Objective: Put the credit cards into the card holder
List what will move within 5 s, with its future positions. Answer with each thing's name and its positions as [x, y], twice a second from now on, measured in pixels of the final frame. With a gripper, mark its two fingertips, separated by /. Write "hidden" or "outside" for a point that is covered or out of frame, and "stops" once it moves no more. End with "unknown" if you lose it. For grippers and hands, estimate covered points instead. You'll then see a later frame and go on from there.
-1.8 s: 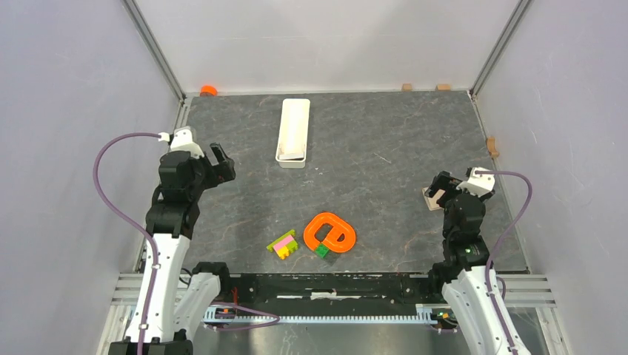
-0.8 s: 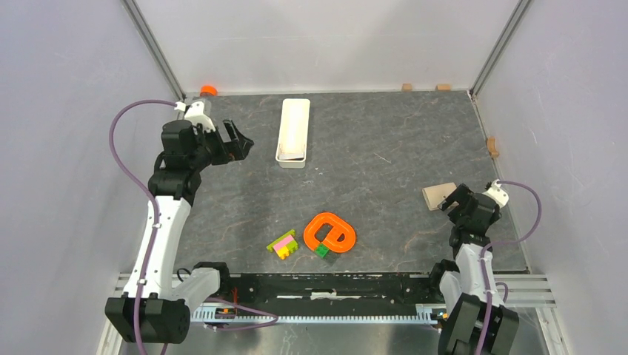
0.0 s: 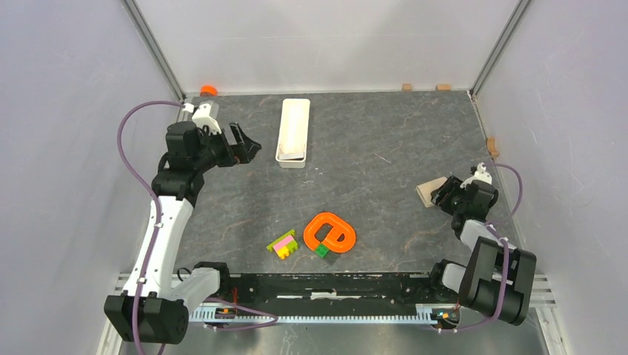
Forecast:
tan card holder with blue sleeves: [434, 191] [413, 186] [379, 195] [365, 198] [356, 198] [356, 201] [363, 208] [359, 206] stops
robot's left gripper: [236, 148]/[259, 145] [247, 151]/[269, 151] [293, 173]/[311, 179] [319, 187]/[330, 195] [316, 187]/[329, 192] [307, 182]/[323, 186] stops
robot's right gripper: [433, 192]/[446, 199] [423, 192]/[423, 192] [386, 196]/[386, 196] [371, 189]/[371, 189] [366, 184]/[366, 184] [375, 198]/[385, 196] [384, 199]/[408, 200] [365, 200]/[389, 199] [340, 206]/[367, 199] [344, 210]/[369, 202] [344, 209]/[366, 204]

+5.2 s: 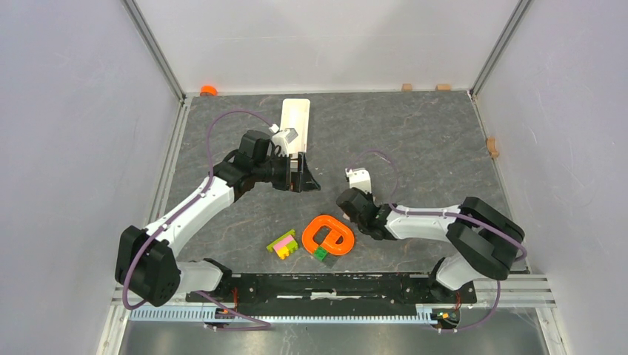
tan card holder with blue sleeves: [355, 211] [348, 211] [338, 197] [339, 189] [339, 190] [341, 202] [339, 206] [337, 208] [336, 206] [334, 206] [330, 205]
robot's left gripper: [301, 185]/[319, 187] [302, 185]/[320, 188] [310, 182]/[324, 187] [315, 188]/[328, 189] [329, 189]/[329, 189] [328, 203]/[328, 203] [327, 203]/[327, 203] [324, 204]/[324, 204] [321, 204]/[321, 204] [321, 205]/[321, 205] [308, 199]/[318, 200]
robot's right gripper: [354, 206]/[360, 205] [350, 204]/[351, 203] [346, 192]/[346, 192] [346, 183]/[346, 182] [345, 184]/[352, 181] [357, 195]/[374, 192] [345, 214]/[352, 210] [350, 215]/[357, 213] [355, 212]/[367, 208] [349, 212]/[359, 210] [354, 208]/[354, 208]

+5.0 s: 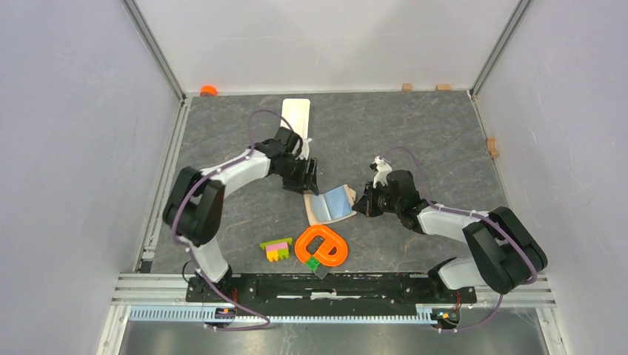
robot's left gripper: [304, 192]/[317, 193] [287, 142]/[297, 141] [289, 143]/[301, 151] [295, 147]/[305, 160] [292, 152]/[303, 166] [299, 159]/[309, 173] [306, 162]/[314, 176] [306, 164]/[311, 173] [307, 162]/[312, 170] stops

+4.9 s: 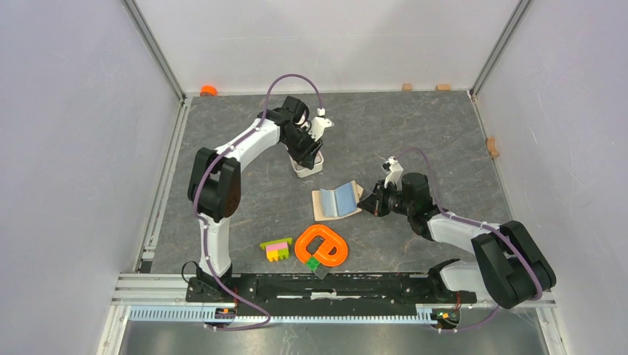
gold credit card: hidden hidden hidden hidden [303, 147] [323, 161] [348, 179] [372, 195] [357, 189] [350, 196] [352, 197]
robot's left gripper: [308, 162]/[312, 167] [308, 163]/[313, 168] [309, 163]/[312, 166] [309, 164]/[309, 164] [304, 151]/[304, 151] [307, 141]/[307, 141] [348, 177]/[348, 177] [369, 193]/[369, 193] [354, 185]/[354, 185] [345, 195]/[345, 195] [348, 196]/[348, 196]
robot's right gripper: [358, 204]/[358, 204] [358, 204]/[358, 204] [358, 204]/[358, 204] [359, 204]/[359, 204] [364, 201]/[365, 201] [365, 192]/[384, 186] [376, 191]/[390, 189] [387, 197]/[403, 197] [366, 204]/[380, 199] [359, 201]/[368, 194] [356, 199]/[358, 197]

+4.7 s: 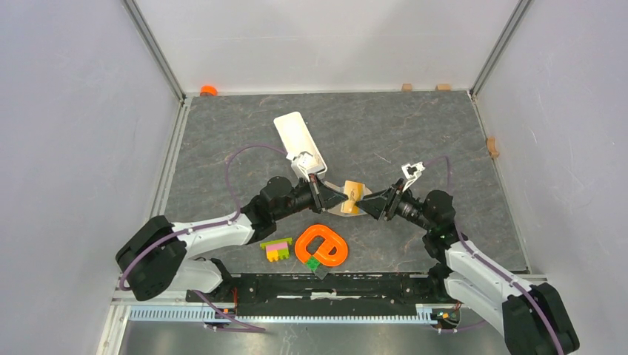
gold credit card: [352, 197] [352, 197] [368, 195] [371, 195] [366, 196] [360, 196] [354, 196] [361, 194] [366, 195] [365, 198] [361, 198]
robot's left gripper: [347, 196]/[347, 196] [343, 198]/[349, 199] [323, 198]/[339, 199] [326, 204]/[333, 204] [331, 207]/[331, 207] [330, 204]/[332, 204] [325, 198]/[334, 198] [327, 199]/[330, 200] [326, 202]/[326, 202] stops
robot's right gripper: [356, 202]/[363, 197] [357, 197]/[357, 197] [375, 193]/[375, 193] [376, 194]/[376, 194] [368, 194]/[368, 194] [364, 195]/[364, 195] [359, 196]/[359, 196] [365, 192]/[365, 192] [371, 194]/[371, 194] [371, 198]/[371, 198] [364, 197]/[364, 197]

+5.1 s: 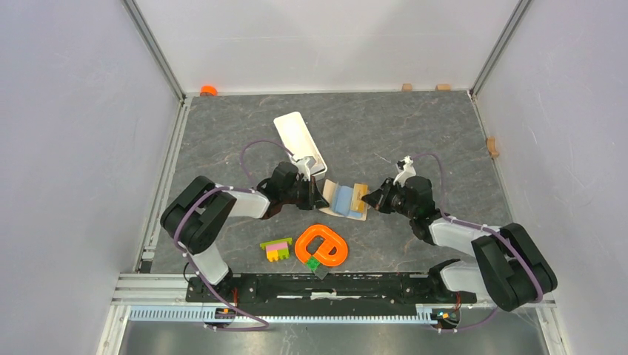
gold credit card: [360, 198] [352, 193] [351, 193] [349, 193] [350, 195] [353, 200] [353, 203] [352, 204] [349, 203] [347, 202] [346, 199]
robot's right gripper: [363, 197]/[363, 197] [357, 191]/[357, 191] [355, 190]/[355, 190] [352, 192]/[352, 192] [357, 191]/[357, 191] [358, 199]/[358, 199] [359, 204]/[359, 204] [358, 205]/[358, 205] [356, 203]/[356, 203] [352, 201]/[352, 201] [348, 196]/[350, 196]

